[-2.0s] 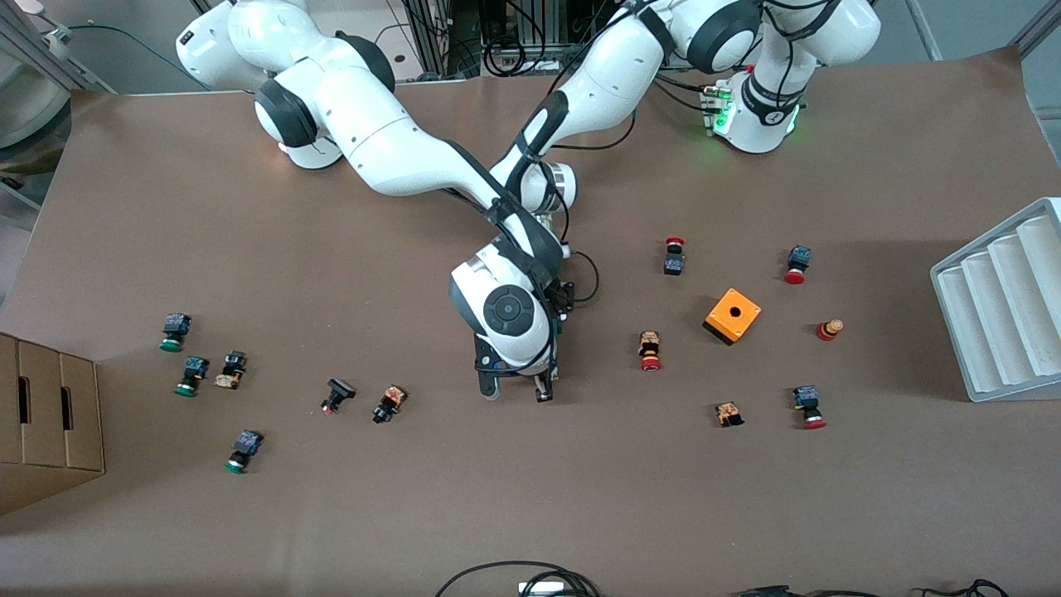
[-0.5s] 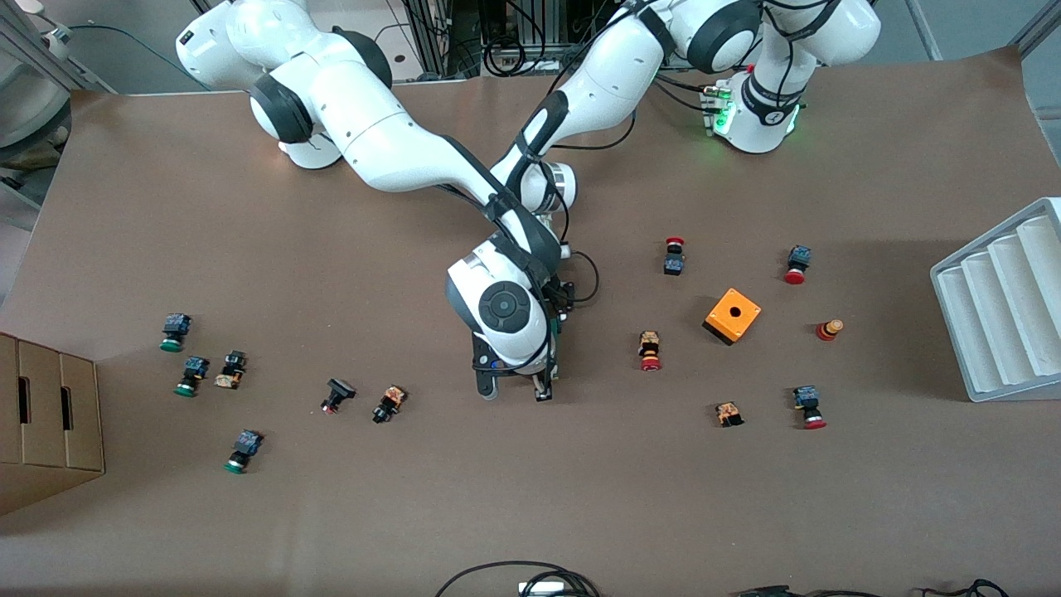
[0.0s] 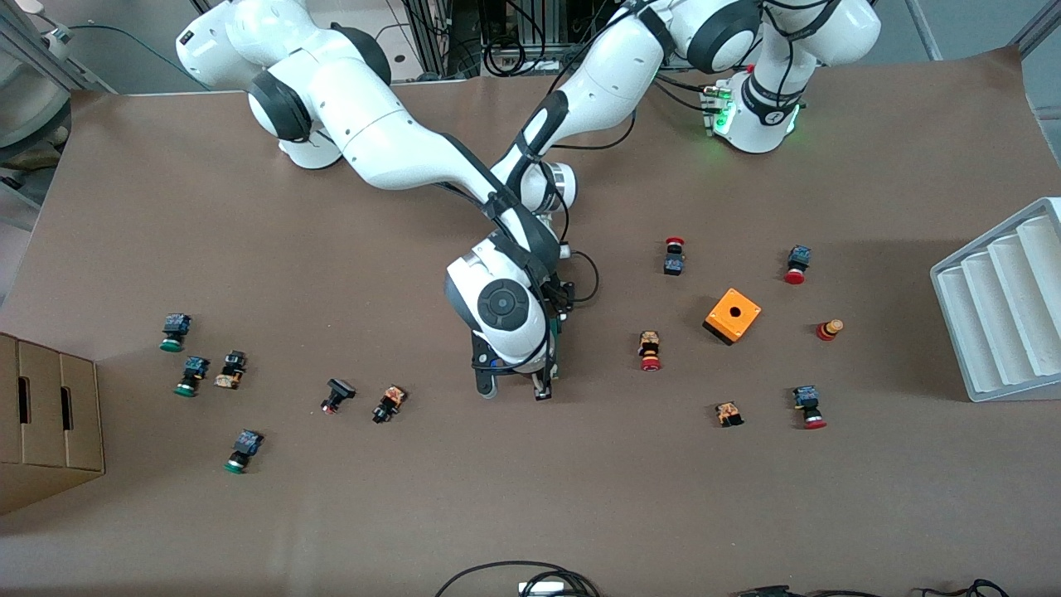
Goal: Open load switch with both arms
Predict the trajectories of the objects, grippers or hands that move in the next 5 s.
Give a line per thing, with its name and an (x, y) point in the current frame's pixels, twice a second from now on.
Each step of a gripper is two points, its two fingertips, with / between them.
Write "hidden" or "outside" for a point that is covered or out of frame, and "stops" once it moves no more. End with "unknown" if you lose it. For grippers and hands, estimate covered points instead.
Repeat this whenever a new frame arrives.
robot's left gripper: (537, 338)/(560, 335) (537, 338)/(560, 335) (537, 338)/(560, 335) (537, 339)/(560, 335) (537, 339)/(560, 336) (537, 339)/(560, 336) (537, 339)/(560, 336) (532, 342)/(560, 338) (517, 337)/(559, 332) (518, 333)/(559, 327) (518, 326)/(558, 318)
robot's right gripper: (546, 378)/(546, 380) (546, 373)/(546, 375) (546, 365)/(547, 368) (547, 348)/(547, 350) (547, 332)/(547, 334) (534, 338)/(538, 357) (503, 332)/(517, 378) (421, 319)/(449, 364) (285, 301)/(328, 333) (150, 288)/(205, 296) (80, 260)/(143, 255)

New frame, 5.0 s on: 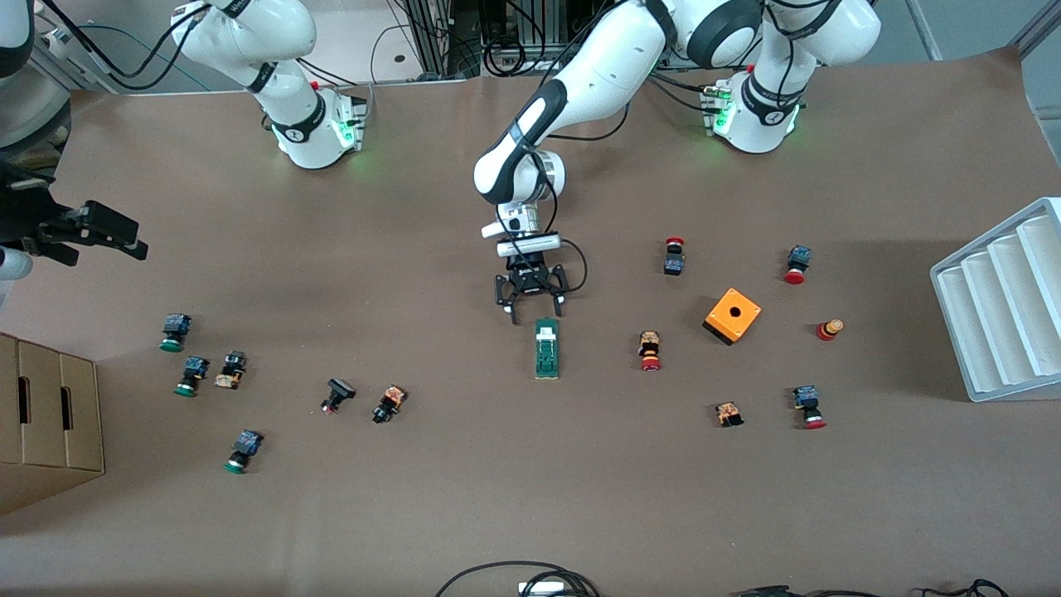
robot's left gripper: (518, 326)/(558, 318) (515, 318)/(556, 308) (502, 299)/(545, 288) (494, 277)/(541, 264) (498, 262)/(548, 247) (517, 254)/(571, 237) (554, 251)/(615, 233) (616, 251)/(683, 234) (679, 259)/(750, 242) (755, 278)/(826, 260) (861, 296)/(927, 269)
robot's right gripper: (80, 259)/(144, 254) (72, 250)/(137, 239) (32, 235)/(99, 220) (40, 240)/(107, 225) (41, 241)/(108, 226) stops

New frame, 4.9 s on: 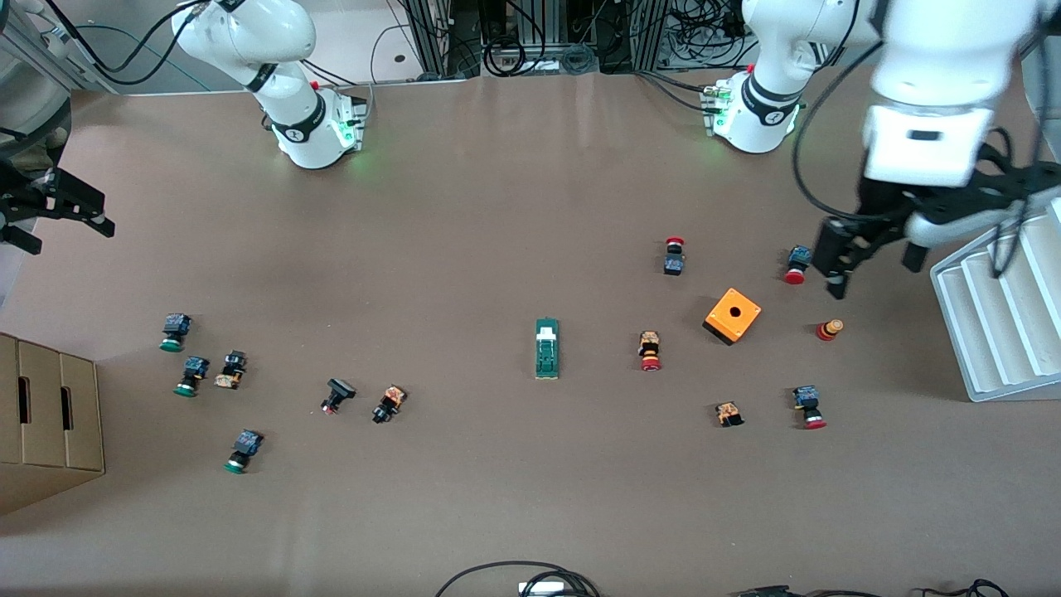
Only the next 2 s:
robot's left gripper: (839, 295)/(908, 270) (933, 293)/(994, 263) (991, 261)/(1057, 236) (1000, 243)/outside (989, 239)/(1055, 216)

